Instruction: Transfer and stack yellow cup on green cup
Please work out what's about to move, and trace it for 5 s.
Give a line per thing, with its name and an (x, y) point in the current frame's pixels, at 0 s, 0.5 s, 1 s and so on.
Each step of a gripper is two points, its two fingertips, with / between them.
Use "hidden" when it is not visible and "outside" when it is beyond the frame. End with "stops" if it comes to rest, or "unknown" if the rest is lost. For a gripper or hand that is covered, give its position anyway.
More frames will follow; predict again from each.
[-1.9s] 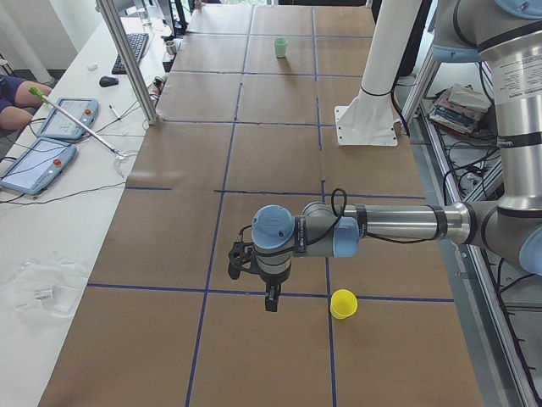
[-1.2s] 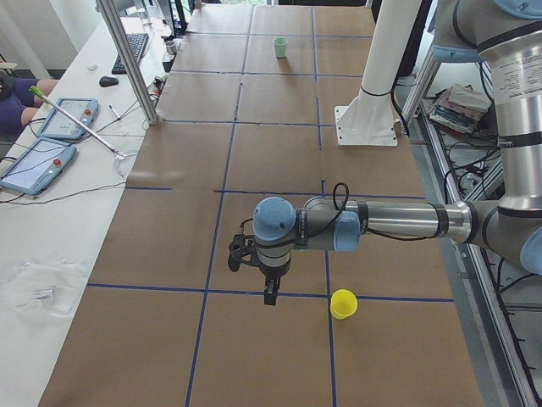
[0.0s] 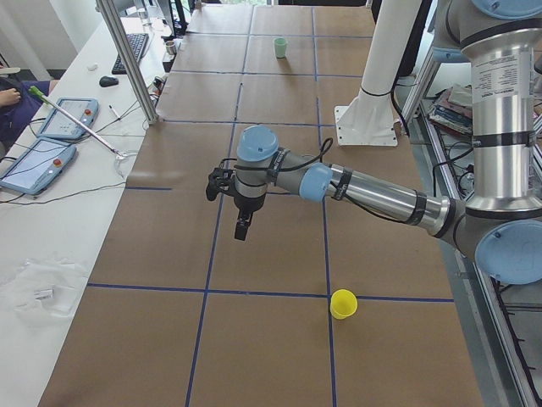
robot's left gripper: (246, 238)/(251, 214) (260, 246)/(257, 224) (274, 258)/(264, 238) (289, 270)/(271, 252) (310, 283)/(285, 271) (333, 280)/(305, 274) (350, 275)/(323, 271) (359, 285)/(331, 282) (359, 296)/(332, 293) (359, 302)/(331, 299) (359, 313)/(331, 309)

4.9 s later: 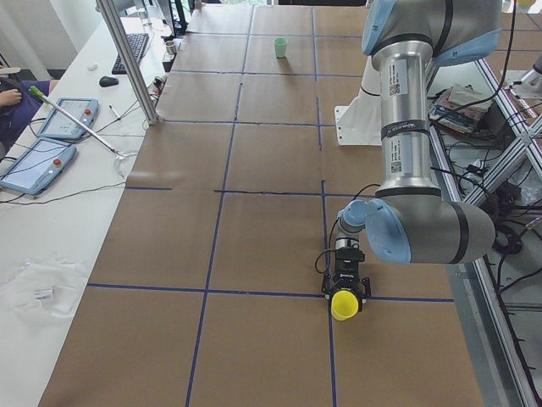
yellow cup: (344, 305) (340, 307) (337, 309) (333, 310) (288, 309) (242, 308) (197, 288) (158, 211) (172, 160) (192, 113) (207, 90)
robot's left gripper: (359, 311)/(331, 308) (358, 316)/(331, 313) (351, 320)/(328, 316) (332, 325)/(309, 321) (289, 330)/(264, 322) (238, 331)/(218, 317) (199, 312)/(187, 292) (158, 231)/(159, 211) (152, 146)/(158, 132) (184, 108)/(190, 96) (204, 97)/(208, 87)
robot's right gripper: (293, 7)/(292, 1) (293, 7)/(292, 1) (293, 7)/(292, 1) (293, 7)/(292, 1) (293, 7)/(292, 1) (293, 7)/(291, 1) (290, 7)/(287, 1) (286, 7)/(283, 2) (276, 10)/(273, 5) (264, 15)/(262, 11) (251, 23)/(250, 19)

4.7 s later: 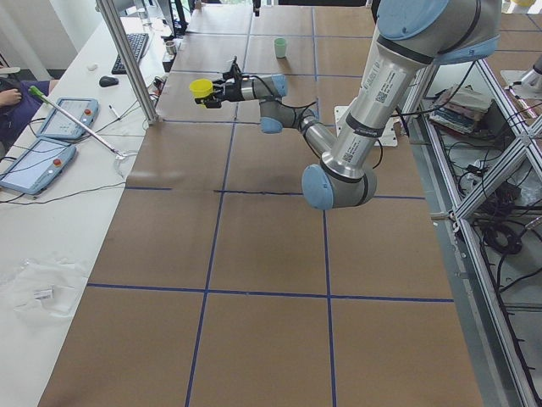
yellow cup: (202, 91) (211, 89) (221, 87) (231, 85) (231, 85) (231, 85) (231, 85) (231, 85) (232, 84) (227, 73) (223, 59)
robot's left gripper: (195, 102)/(200, 91) (210, 94)/(213, 85) (222, 93)/(224, 84) (225, 92)/(227, 83) (226, 92)/(228, 83) (226, 92)/(228, 83) (226, 92)/(228, 83) (226, 92)/(227, 83) (226, 92)/(228, 83) (227, 96)/(229, 84) (227, 101)/(230, 90)
robot's right gripper: (257, 19)/(256, 15) (247, 28)/(248, 23) (230, 41)/(234, 35) (218, 59)/(223, 50) (221, 71)/(223, 61) (226, 77)/(228, 65) (233, 82)/(233, 70) (234, 82)/(234, 75) (234, 78)/(234, 77) (231, 72)/(231, 72) (220, 49)/(220, 48)

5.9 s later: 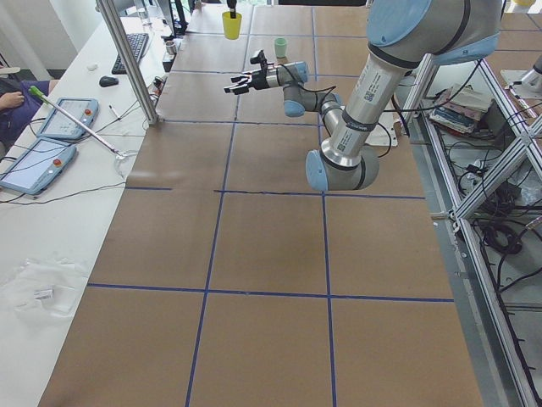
yellow cup: (232, 25) (249, 24) (266, 22) (273, 20) (276, 22) (277, 26) (278, 30) (279, 35) (280, 40) stops
robot's left gripper: (225, 91)/(231, 82) (216, 96)/(224, 85) (210, 121)/(219, 109) (219, 139)/(226, 126) (231, 145)/(236, 129) (232, 142)/(237, 127) (233, 139)/(238, 124) (234, 139)/(238, 123) (234, 139)/(238, 123) (234, 141)/(239, 125) (229, 160)/(239, 144)
robot's right gripper: (233, 21)/(234, 20) (256, 22)/(256, 22) (268, 17)/(268, 17) (274, 14)/(274, 14) (274, 21)/(274, 20) (274, 25)/(274, 25) (276, 27)/(276, 27) (280, 30)/(279, 29) (281, 32)/(280, 29) (281, 26)/(278, 19) (288, 8)/(285, 1)

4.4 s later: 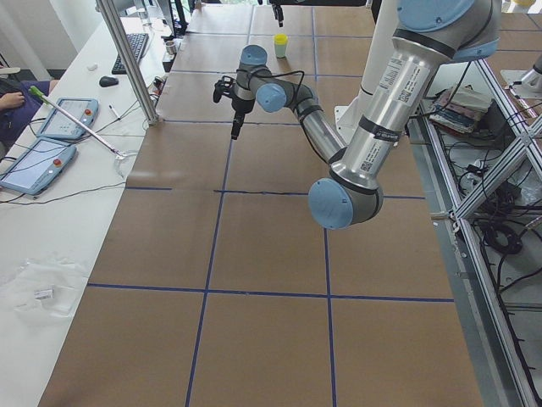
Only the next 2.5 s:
robot's left gripper: (234, 140)/(239, 124) (232, 153)/(240, 138) (225, 197)/(238, 178) (249, 255)/(257, 228) (272, 281)/(278, 252) (279, 290)/(284, 260)
robot's right gripper: (281, 29)/(278, 23) (286, 11)/(283, 4) (291, 4)/outside stops

